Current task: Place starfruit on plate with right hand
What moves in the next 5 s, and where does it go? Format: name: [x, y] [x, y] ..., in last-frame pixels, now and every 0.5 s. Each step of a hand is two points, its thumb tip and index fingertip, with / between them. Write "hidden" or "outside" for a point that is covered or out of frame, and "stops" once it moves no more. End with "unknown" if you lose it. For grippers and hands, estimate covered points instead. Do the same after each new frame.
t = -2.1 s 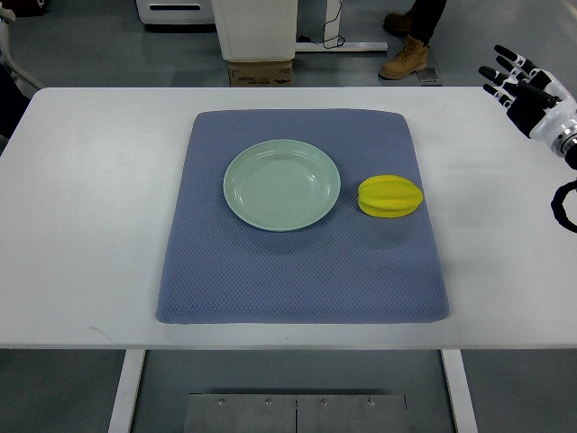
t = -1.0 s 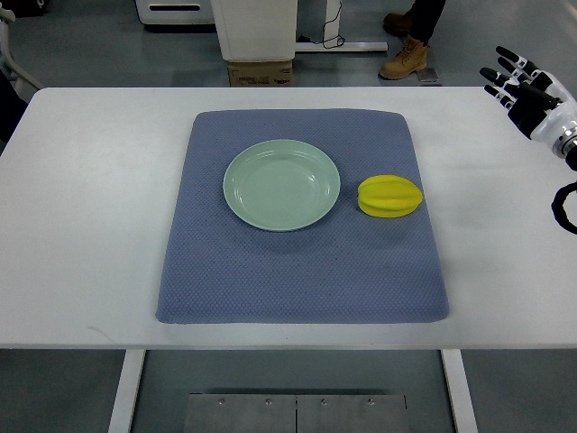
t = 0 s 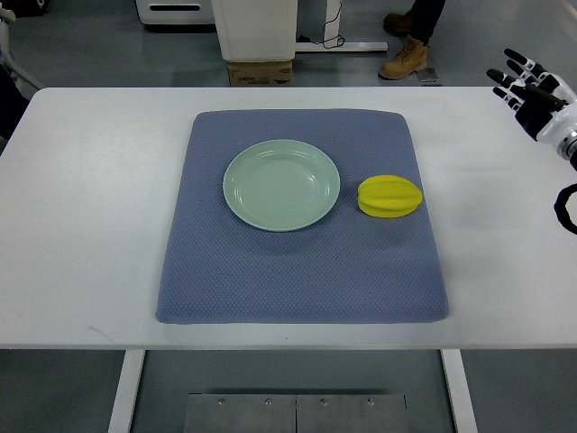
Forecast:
yellow starfruit: [389, 197] [389, 197] [389, 197] [389, 197] [389, 197] [389, 197] [389, 197] [389, 197] [389, 199] [388, 200] [390, 181]
black and white robot hand: [488, 72]/[505, 51] [480, 60]/[494, 32] [460, 73]/[472, 36] [427, 111]/[438, 62] [409, 156]/[417, 101] [404, 193]/[409, 138] [386, 207]/[385, 150] [382, 221]/[376, 168] [378, 217]/[373, 173] [375, 214]/[370, 178] [376, 193]/[373, 157]

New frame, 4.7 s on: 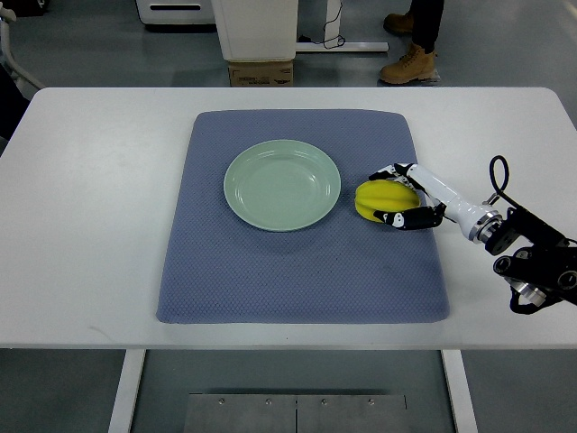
yellow starfruit: [388, 200] [392, 168] [416, 130] [394, 110] [316, 130] [280, 157] [289, 167] [297, 171] [297, 177] [297, 185] [298, 186]
black and white robot hand: [374, 214]/[369, 178] [378, 180]/[375, 144] [403, 141]/[401, 105] [381, 121]/[379, 84] [303, 142]/[299, 105] [269, 169]/[263, 133] [277, 177]/[272, 143] [284, 181]/[279, 148] [284, 187]/[279, 147] [279, 183]/[276, 133] [289, 160]/[290, 107]

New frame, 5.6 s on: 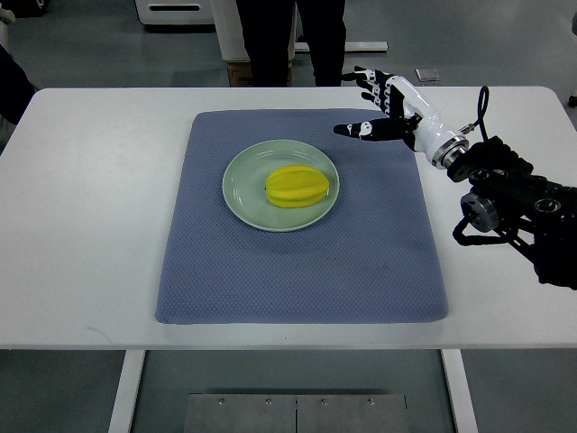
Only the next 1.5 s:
black and white robot hand: [334, 129]/[342, 78] [414, 93]/[431, 53] [461, 111]/[480, 83] [455, 132]/[475, 109]

